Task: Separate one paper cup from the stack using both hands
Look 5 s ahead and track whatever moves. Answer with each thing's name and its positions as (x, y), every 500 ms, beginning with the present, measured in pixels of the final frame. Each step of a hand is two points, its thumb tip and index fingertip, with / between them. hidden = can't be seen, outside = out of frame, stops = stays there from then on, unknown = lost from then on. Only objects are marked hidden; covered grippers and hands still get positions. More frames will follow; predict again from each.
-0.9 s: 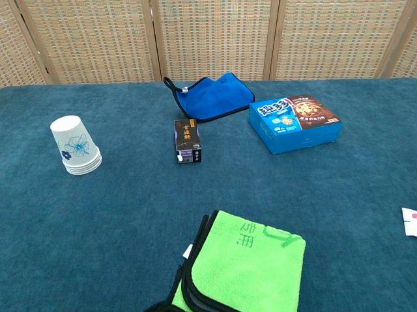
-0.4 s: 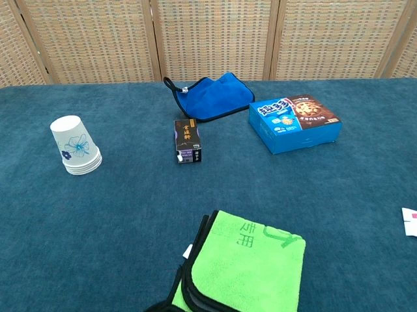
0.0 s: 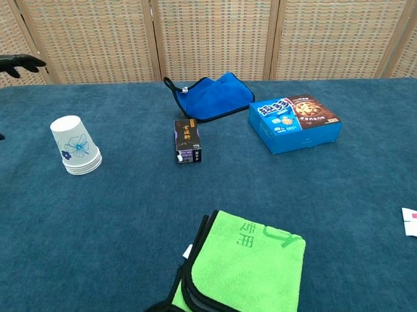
stack of white floral paper cups: (76, 145) (76, 145) (77, 145) (81, 136) (92, 101) (139, 75) (214, 72) (259, 73) (266, 75) stops
white floral paper cup: (78, 150) (78, 150) (79, 150) (84, 141) (97, 105) (147, 76) (222, 73) (267, 74) (274, 76) stops
left robot hand: (4, 138)/(46, 64) (47, 154)/(84, 102) (66, 160)/(90, 128) (76, 153)/(92, 123) (93, 116)/(96, 85) (140, 79)/(134, 60) (216, 75)/(205, 58) (263, 75)/(246, 60) (270, 77)/(253, 63) stops
right robot hand: outside outside outside outside outside outside (415, 83)/(375, 25) (353, 76)/(321, 27) (315, 79)/(286, 42) (305, 71)/(284, 47) (298, 65)/(285, 50)

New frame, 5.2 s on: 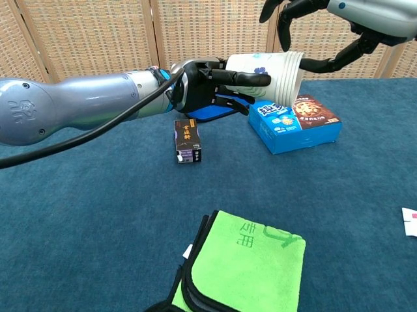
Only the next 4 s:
stack of white floral paper cups: (264, 78) (264, 77) (261, 77) (238, 70) (174, 56) (108, 83) (80, 124) (94, 144) (94, 143)
white floral paper cup: (272, 79) (272, 78) (274, 77) (292, 74) (346, 84) (374, 121) (380, 147) (394, 175) (403, 166)
left robot hand: (270, 80)/(253, 65) (270, 79)/(253, 65) (268, 79)/(251, 65) (246, 72)/(230, 60) (179, 60)/(166, 44) (106, 98)/(114, 69) (71, 132)/(86, 99) (54, 128)/(77, 70) outside
right robot hand: (296, 63)/(286, 51) (295, 65)/(290, 57) (297, 64)/(294, 58) (319, 58)/(320, 54) (376, 68)/(377, 65) (395, 106)/(397, 106) (399, 118)/(382, 108) (411, 78)/(354, 26) outside

